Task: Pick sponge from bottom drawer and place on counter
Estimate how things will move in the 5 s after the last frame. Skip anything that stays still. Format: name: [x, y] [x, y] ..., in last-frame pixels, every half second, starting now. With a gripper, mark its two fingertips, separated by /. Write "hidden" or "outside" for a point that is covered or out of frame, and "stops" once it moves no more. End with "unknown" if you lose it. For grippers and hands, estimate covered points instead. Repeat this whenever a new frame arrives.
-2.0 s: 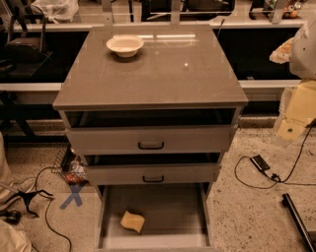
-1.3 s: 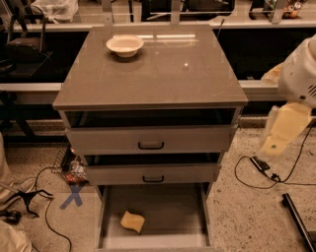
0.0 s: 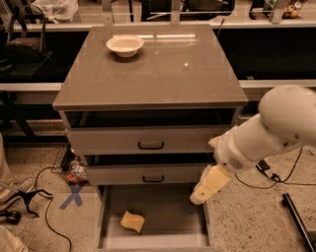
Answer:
robot gripper: [194, 201]/[209, 142] [176, 224]/[193, 170] [170, 227]/[190, 174] [169, 229]/[189, 176] [165, 234]/[185, 183] [162, 238]/[178, 191] [161, 242]/[175, 197] [160, 242]/[174, 198] [157, 241]/[171, 199] [155, 240]/[168, 200] [153, 239]/[165, 201]

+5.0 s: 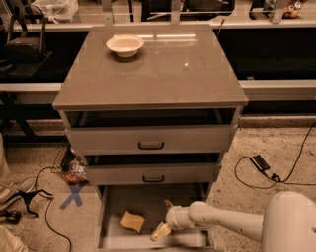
yellow sponge: [132, 221] [132, 221] [132, 221] [132, 221] [132, 221] [132, 221] [132, 220] [141, 214] [156, 210] [157, 209] [163, 205]
robot gripper: [153, 239]/[165, 201] [147, 240]/[159, 201] [142, 238]/[153, 200] [137, 237]/[147, 200] [134, 237]/[143, 202] [132, 234]/[141, 205] [133, 228]/[139, 211] [143, 223]/[148, 205] [159, 219]/[162, 201] [159, 218]/[163, 201] [165, 215]/[169, 197]

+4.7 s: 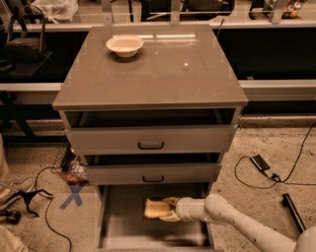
yellow sponge: [157, 209] [166, 204] [172, 198] [180, 186] [195, 164] [203, 146] [211, 129] [217, 108] [212, 82] [203, 60] [191, 53]
robot gripper: [159, 218]/[163, 200] [168, 213]/[172, 195] [175, 208]/[178, 188] [184, 196]/[186, 176] [198, 175]/[201, 154] [207, 159]/[210, 136] [215, 142]/[219, 118] [222, 124]/[227, 97] [216, 98]/[224, 72] [205, 75]/[215, 52] [194, 66]/[204, 47]

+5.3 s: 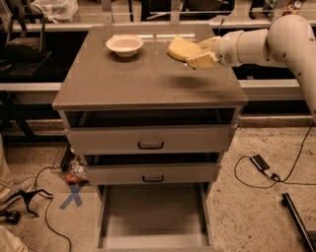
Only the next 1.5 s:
yellow sponge: [184, 50] [175, 52] [170, 57] [169, 62]
robot gripper: [187, 62]/[197, 45] [178, 62]/[188, 47] [172, 63]/[184, 47] [170, 63]/[183, 46]

